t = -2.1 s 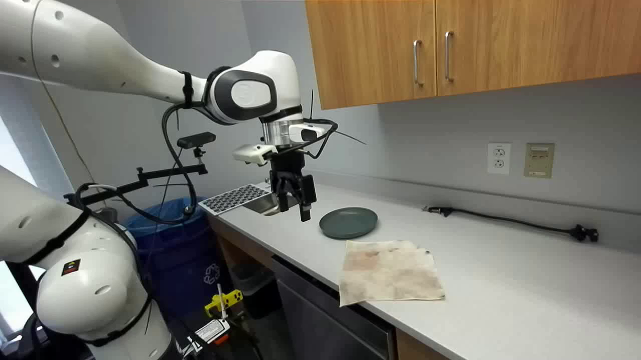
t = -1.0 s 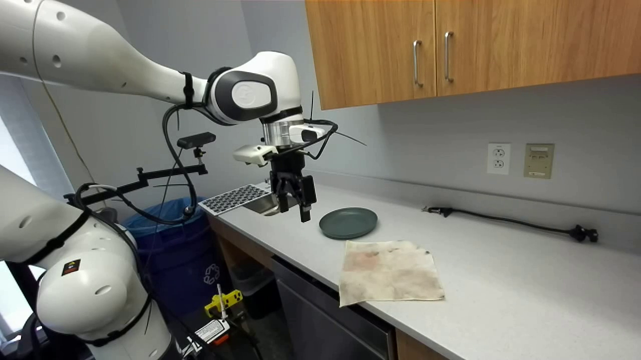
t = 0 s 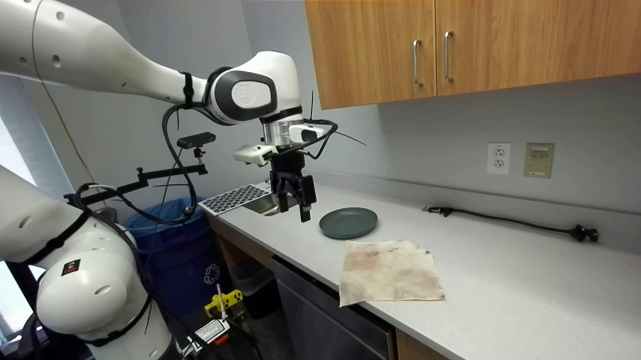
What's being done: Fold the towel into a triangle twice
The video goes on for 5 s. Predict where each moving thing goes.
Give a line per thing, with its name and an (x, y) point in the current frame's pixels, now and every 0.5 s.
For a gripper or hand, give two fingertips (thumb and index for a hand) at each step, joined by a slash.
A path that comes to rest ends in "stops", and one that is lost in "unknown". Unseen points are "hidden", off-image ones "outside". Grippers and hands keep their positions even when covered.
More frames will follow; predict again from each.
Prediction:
human hand: outside outside outside outside (2, 289)/(18, 294) outside (9, 290)/(23, 293) (23, 307)/(35, 316) (25, 320)/(35, 328) (13, 306)/(28, 306) outside
gripper: (306, 220)/(286, 212) (307, 220)/(287, 212) (314, 219)/(295, 211) (319, 219)/(300, 210) (340, 225)/(319, 216) (349, 239)/(329, 227) (357, 250)/(339, 237) (390, 265)/(371, 250) (413, 277)/(393, 260) (416, 283)/(395, 266) (420, 295)/(400, 276)

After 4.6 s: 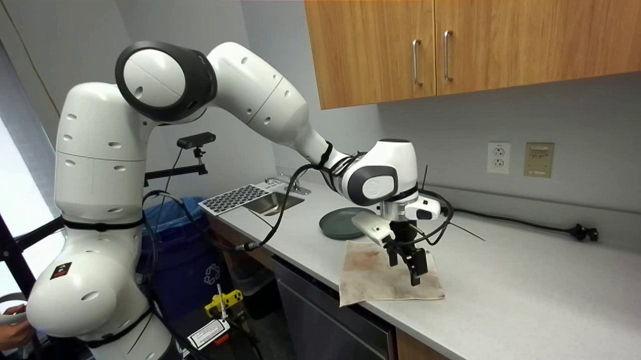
human hand: (13, 309)/(27, 308) outside outside outside outside outside outside outside (53, 238)/(62, 241) (54, 233)/(63, 238) (52, 242)/(62, 246)
gripper: (415, 284)/(395, 267) (422, 296)/(402, 277) (438, 295)/(415, 277) (451, 305)/(426, 288) (456, 304)/(431, 288) (452, 304)/(433, 292) (449, 302)/(444, 298) (453, 277)/(452, 277) (438, 242)/(437, 242) (410, 235)/(410, 235) (388, 232)/(388, 232)

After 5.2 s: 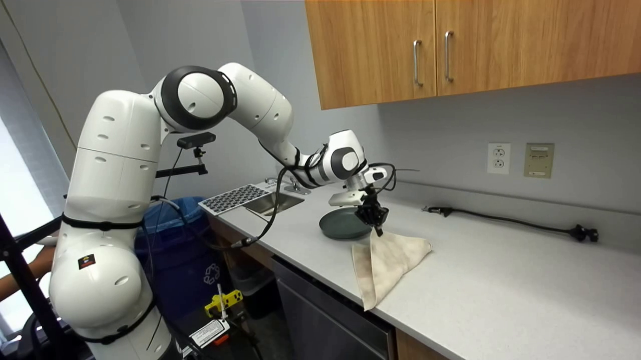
human hand: (51, 246)/(61, 250) (50, 252)/(60, 256) (55, 254)/(64, 258) (54, 252)/(64, 256) (51, 248)/(61, 251) (51, 234)/(60, 239) (18, 251)/(30, 253) (2, 269)/(12, 274) (2, 281)/(14, 280) (2, 283)/(16, 287) (2, 286)/(17, 290)
gripper: (381, 234)/(380, 234) (367, 242)/(366, 242) (365, 246)/(364, 246) (365, 242)/(365, 242) (367, 245)/(360, 243) (375, 244)/(357, 239) (376, 248)/(355, 242) (377, 272)/(355, 263) (377, 290)/(355, 278) (379, 298)/(357, 284) (373, 302)/(352, 288)

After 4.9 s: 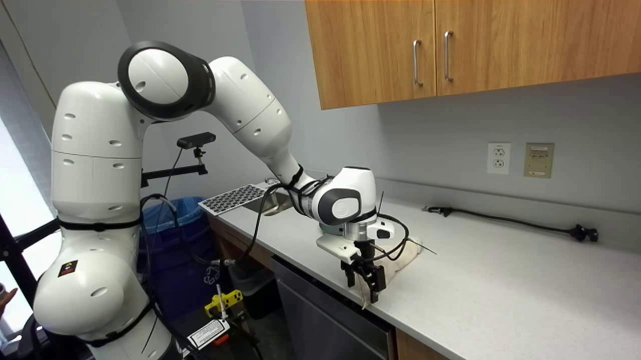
human hand: (2, 285)/(17, 289) (3, 290)/(16, 293) (3, 295)/(15, 297) (1, 297)/(8, 298) outside outside outside (40, 247)/(53, 246) (47, 252)/(57, 256) (54, 253)/(62, 258) (52, 255)/(62, 258)
gripper: (374, 301)/(353, 287) (369, 307)/(351, 294) (365, 310)/(355, 303) (361, 308)/(361, 308) (364, 310)/(363, 310) (359, 314)/(358, 314) (367, 286)/(367, 285) (382, 242)/(382, 242) (392, 237)/(391, 237) (390, 237)/(390, 237) (398, 237)/(396, 237)

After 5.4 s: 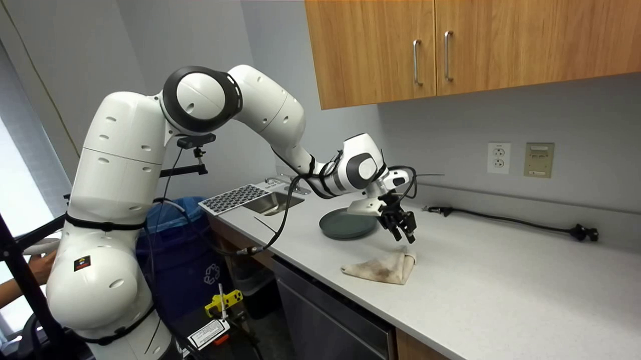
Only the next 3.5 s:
gripper: (412, 241)/(400, 240) (412, 242)/(391, 238) (393, 233)/(374, 228) (371, 213)/(352, 208) (354, 207)/(336, 201) (350, 209)/(332, 203) stops

